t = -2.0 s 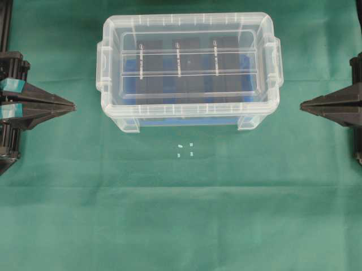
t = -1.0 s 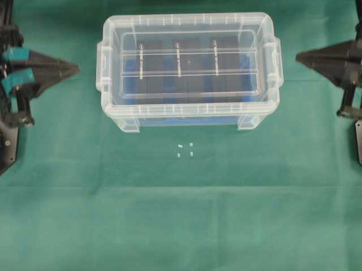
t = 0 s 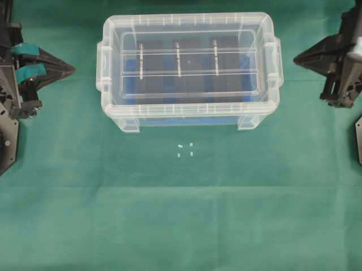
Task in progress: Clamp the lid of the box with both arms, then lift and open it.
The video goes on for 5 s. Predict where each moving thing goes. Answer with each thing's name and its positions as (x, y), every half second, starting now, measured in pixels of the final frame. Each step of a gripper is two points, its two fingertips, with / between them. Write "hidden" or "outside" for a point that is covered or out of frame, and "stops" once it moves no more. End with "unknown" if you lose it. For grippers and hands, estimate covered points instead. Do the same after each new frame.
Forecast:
clear plastic lid: (189, 63) (189, 63) (189, 63) (189, 63) (189, 63) (189, 63) (189, 63) (189, 61) (187, 59) (186, 55) (186, 56)
robot's left gripper: (71, 70)/(71, 71) (64, 79)/(64, 80) (62, 84)/(62, 84) (58, 90)/(58, 90) (67, 89)/(67, 90) (98, 81)/(98, 81) (102, 79)/(102, 80) (101, 79)/(101, 79) (97, 77)/(97, 78) (92, 71)/(92, 72) (89, 68)/(90, 69)
robot's right gripper: (300, 60)/(300, 58) (305, 68)/(306, 67) (306, 68)/(306, 66) (307, 69)/(308, 67) (303, 67)/(303, 66) (280, 66)/(281, 64) (276, 66)/(276, 64) (276, 65)/(276, 64) (274, 59)/(275, 57) (277, 52)/(277, 50) (280, 49)/(280, 47)

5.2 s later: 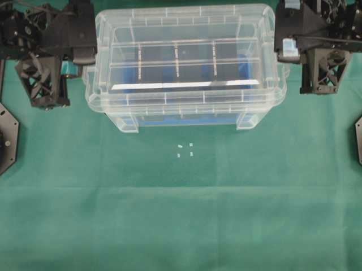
clear plastic lid: (186, 56) (185, 84) (186, 121) (185, 152) (184, 170) (183, 178) (181, 186) (182, 195) (182, 197) (182, 199) (185, 200)
robot's left gripper: (88, 71)/(88, 72) (86, 100)/(86, 101) (86, 135)/(86, 135) (84, 163)/(83, 163) (84, 180)/(84, 181) (84, 187)/(84, 187) (91, 192)/(90, 193) (100, 198)/(100, 198) (104, 199)/(104, 200) (103, 199)/(103, 200) (92, 202)/(92, 202)
robot's right gripper: (279, 53)/(280, 51) (281, 80)/(281, 79) (285, 121)/(285, 119) (284, 155)/(284, 153) (284, 172)/(284, 170) (281, 175)/(281, 173) (271, 185)/(271, 183) (264, 195)/(264, 194) (259, 204)/(259, 203) (260, 204)/(260, 202) (275, 204)/(275, 202)

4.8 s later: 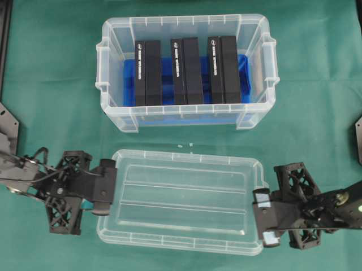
robot's left gripper: (99, 202)/(99, 203) (79, 199)/(79, 199) (80, 201)/(80, 201) (87, 223)/(87, 223) (96, 232)/(96, 232) (108, 177)/(107, 177) (107, 91)/(107, 92) (101, 49)/(101, 49) (102, 50)/(102, 50) stops
robot's right gripper: (268, 206)/(268, 204) (289, 198)/(289, 197) (286, 201)/(286, 199) (273, 215)/(273, 213) (262, 219)/(262, 217) (258, 143)/(258, 141) (278, 68)/(278, 66) (292, 33)/(294, 31) (294, 39)/(295, 37) stops

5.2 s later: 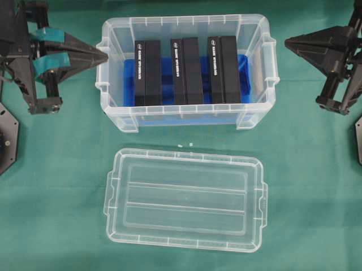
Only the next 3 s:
robot's left gripper: (103, 58)/(103, 59) (105, 69)/(105, 70) stops
robot's right gripper: (292, 43)/(293, 41) (288, 47)/(289, 45) (288, 49)/(289, 47) (287, 51)/(288, 49) stops

